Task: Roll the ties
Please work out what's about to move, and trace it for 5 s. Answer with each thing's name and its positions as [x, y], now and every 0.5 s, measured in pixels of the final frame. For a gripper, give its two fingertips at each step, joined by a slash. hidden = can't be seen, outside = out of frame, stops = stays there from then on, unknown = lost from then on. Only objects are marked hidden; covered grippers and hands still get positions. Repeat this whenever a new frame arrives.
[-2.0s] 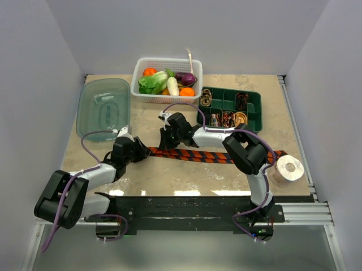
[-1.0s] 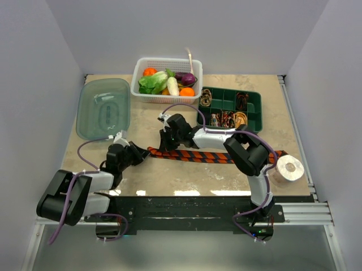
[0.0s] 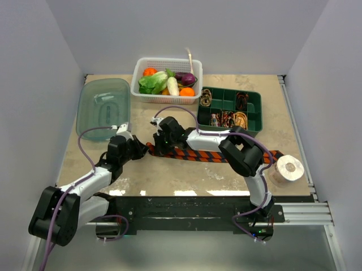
robot's left gripper: [147, 147]/[148, 147] [146, 145]/[147, 145] [149, 143]/[150, 143] [151, 143]/[152, 142] [149, 144]/[150, 144] [150, 144]/[151, 144] [154, 145]/[156, 145] [158, 146]/[159, 146] [161, 147]/[166, 148] [162, 147]/[170, 149] [162, 150]/[169, 151]
robot's right gripper: [155, 154]/[155, 154] [155, 151]/[155, 151] [155, 151]/[155, 151] [153, 151]/[153, 151] [154, 151]/[154, 151] [158, 149]/[158, 149] [157, 148]/[157, 148] [164, 149]/[164, 149] [171, 142]/[171, 142] [171, 142]/[171, 142] [166, 145]/[166, 145]

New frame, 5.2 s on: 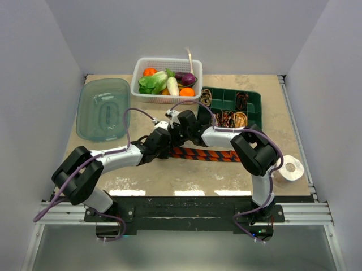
robot's left gripper: [160, 151]/[168, 152] [159, 148]/[170, 149] [146, 139]/[159, 139] [142, 143]/[154, 141] [140, 146]/[151, 143] [147, 149]/[158, 147] [153, 147]/[161, 145] [156, 148]/[158, 147] [153, 147]/[154, 147] stops
robot's right gripper: [164, 146]/[164, 146] [164, 147]/[164, 147] [162, 146]/[163, 146] [159, 141]/[159, 141] [158, 147]/[158, 147] [161, 144]/[161, 144] [163, 146]/[163, 146] [162, 147]/[162, 147] [161, 143]/[161, 143] [157, 147]/[157, 147] [156, 150]/[156, 150]

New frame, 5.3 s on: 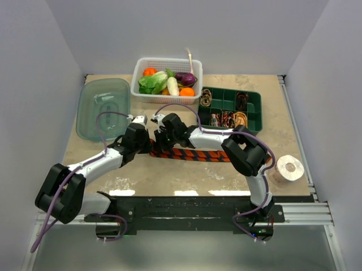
robot's left gripper: [150, 145]/[152, 145] [152, 145]/[154, 145] [151, 146]/[152, 146] [149, 147]/[151, 148] [157, 148]/[159, 148] [161, 149]/[171, 151] [165, 149]/[174, 151] [165, 149]/[173, 150] [162, 149]/[162, 149] [160, 168]/[160, 168] [163, 164]/[163, 164]
robot's right gripper: [156, 150]/[156, 150] [155, 152]/[155, 152] [155, 152]/[155, 152] [161, 144]/[161, 144] [172, 140]/[172, 140] [174, 142]/[174, 142] [172, 137]/[172, 137] [171, 138]/[171, 138] [166, 141]/[166, 141] [164, 144]/[164, 144] [162, 146]/[163, 146]

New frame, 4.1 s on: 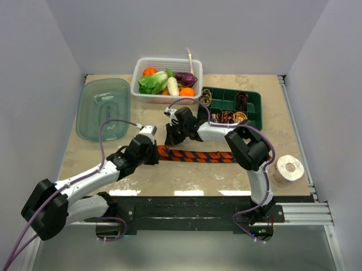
robot's left gripper: [160, 156]/[160, 156] [161, 167]/[161, 167] [164, 163]/[164, 163] [166, 162]/[166, 162] [161, 168]/[161, 168] [162, 167]/[162, 167] [152, 146]/[157, 145] [150, 152]/[159, 149] [153, 153]/[161, 151] [154, 155]/[161, 153] [160, 153]/[163, 152]
robot's right gripper: [166, 144]/[166, 144] [164, 144]/[164, 144] [162, 147]/[162, 147] [162, 149]/[162, 149] [161, 146]/[161, 145] [167, 142]/[167, 142] [168, 138]/[168, 138] [168, 141]/[168, 141] [165, 151]/[165, 151] stops

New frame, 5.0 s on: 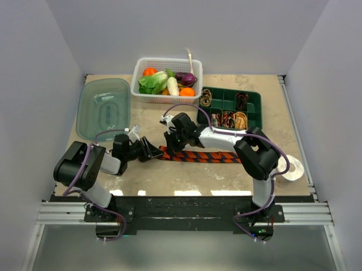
orange and navy striped tie: [210, 157] [208, 156] [205, 154] [202, 154] [199, 153] stops
robot's left gripper: [160, 153]/[163, 152] [159, 153]/[160, 152] [153, 147]/[154, 147] [154, 145]/[156, 145] [153, 144]/[155, 144] [148, 142]/[150, 142] [147, 146]/[149, 146] [152, 147]/[154, 147] [157, 148]/[164, 150] [157, 144]/[169, 146] [145, 144]/[157, 141]
robot's right gripper: [168, 152]/[168, 152] [167, 151]/[167, 151] [165, 148]/[165, 148] [162, 149]/[162, 149] [159, 148]/[159, 148] [162, 143]/[162, 143] [173, 135]/[173, 135] [176, 136]/[176, 136] [176, 136]/[176, 136] [172, 137]/[172, 137] [162, 145]/[162, 145]

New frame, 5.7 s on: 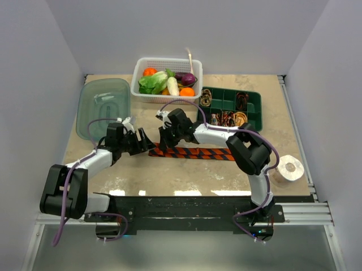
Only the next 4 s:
orange and navy striped tie: [197, 153] [197, 153] [197, 153] [195, 153] [194, 152] [193, 152] [192, 154] [191, 156] [190, 157]
robot's left gripper: [145, 149]/[155, 146] [149, 149]/[157, 147] [153, 148]/[156, 147] [153, 149]/[155, 148] [149, 147]/[152, 146] [149, 146]/[152, 146] [149, 146]/[152, 146] stops
robot's right gripper: [160, 148]/[160, 148] [161, 148]/[161, 148] [161, 148]/[161, 148] [162, 147]/[162, 147] [163, 148]/[163, 148] [165, 145]/[165, 145] [170, 149]/[170, 149] [166, 150]/[166, 150] [161, 147]/[161, 147]

